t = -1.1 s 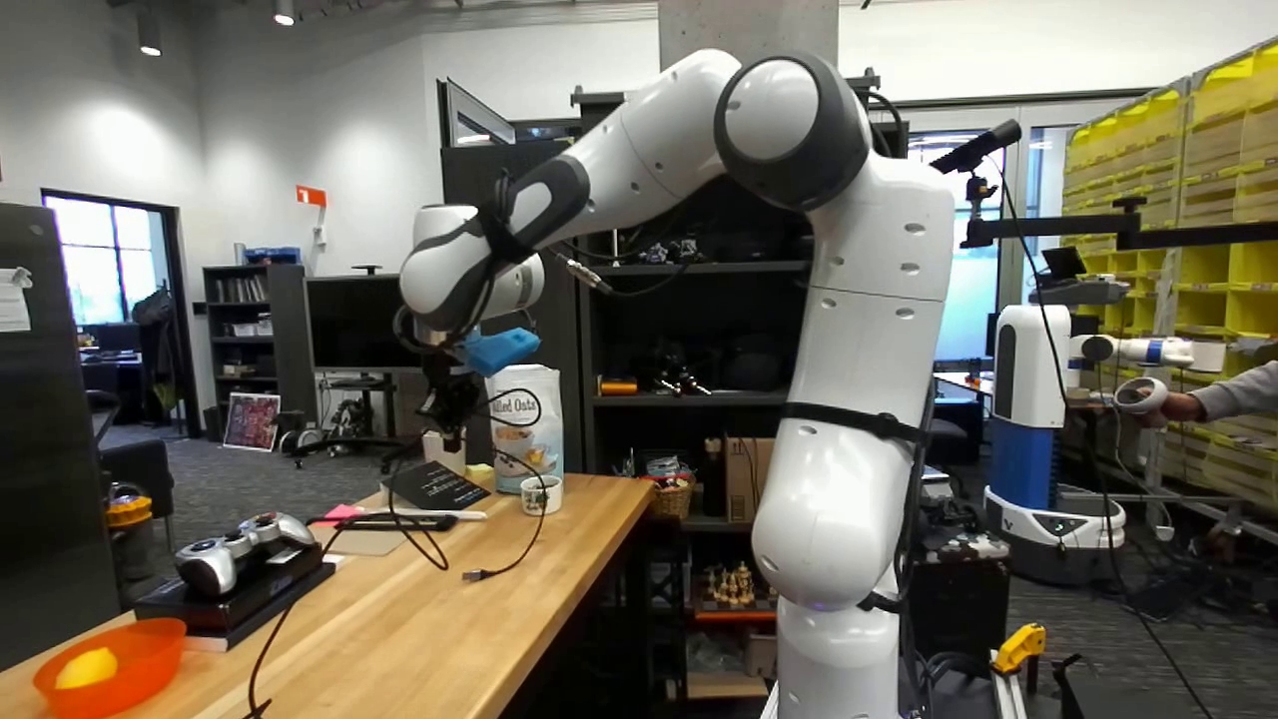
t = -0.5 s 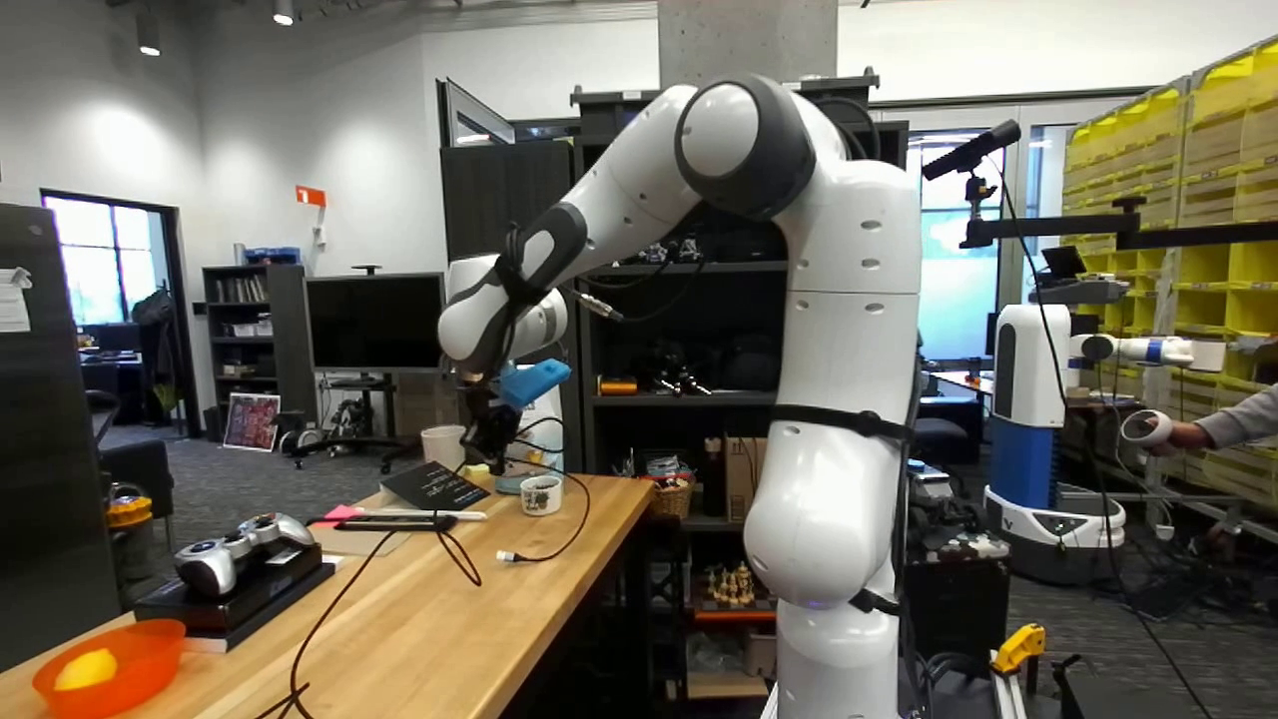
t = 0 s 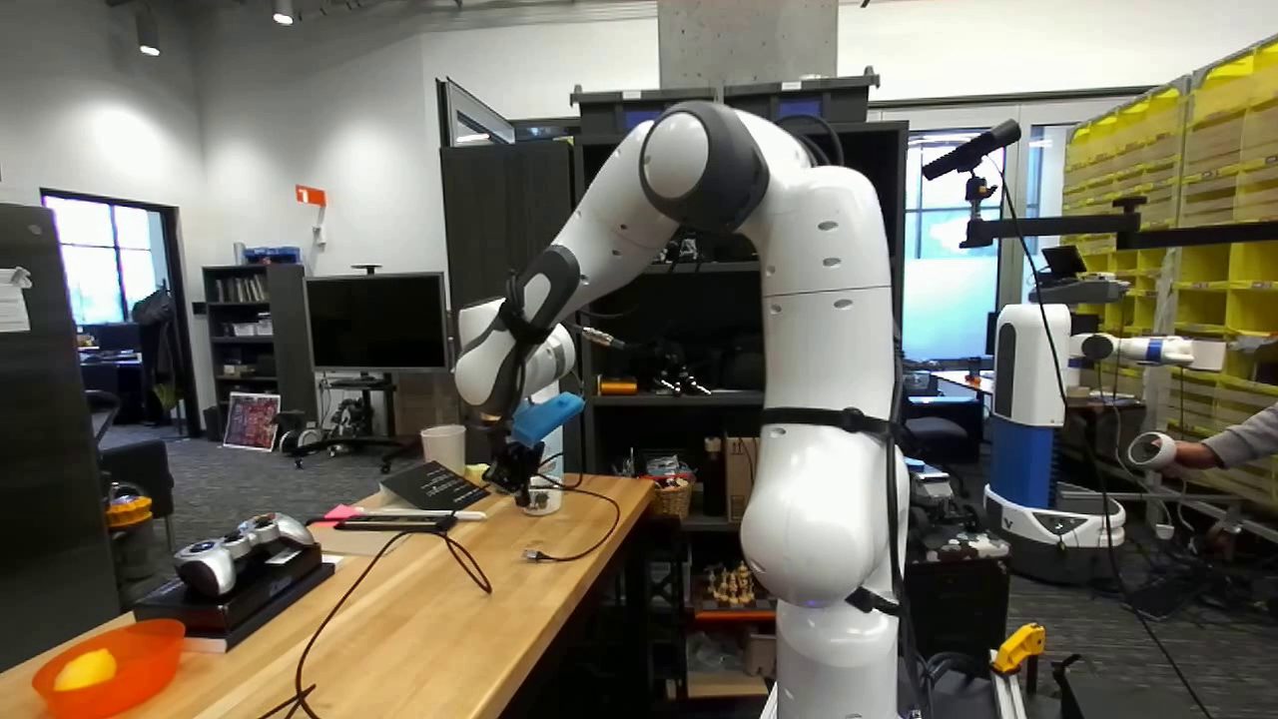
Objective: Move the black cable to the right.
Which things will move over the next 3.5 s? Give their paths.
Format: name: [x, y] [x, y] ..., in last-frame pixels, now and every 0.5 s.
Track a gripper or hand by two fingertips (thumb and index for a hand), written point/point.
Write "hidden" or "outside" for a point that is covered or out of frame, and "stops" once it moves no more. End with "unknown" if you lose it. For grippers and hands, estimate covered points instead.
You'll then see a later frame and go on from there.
white VR controller: [1152, 453] [1154, 455] [1156, 444] [1153, 419] [1169, 376] [1242, 346] hidden hidden
human hand: [1166, 449]/[1152, 463] [1168, 451]/[1154, 465] [1171, 440]/[1156, 456] [1167, 417]/[1151, 431] [1184, 374]/[1168, 391] [1256, 354]/[1234, 369] outside outside
gripper: [524, 503]/[523, 504] [543, 528]/[535, 535] [553, 521]/[527, 544] [544, 509]/[509, 538] [511, 485]/[468, 507] [446, 474]/[391, 489] [358, 538]/[282, 578] [331, 582]/[248, 641]

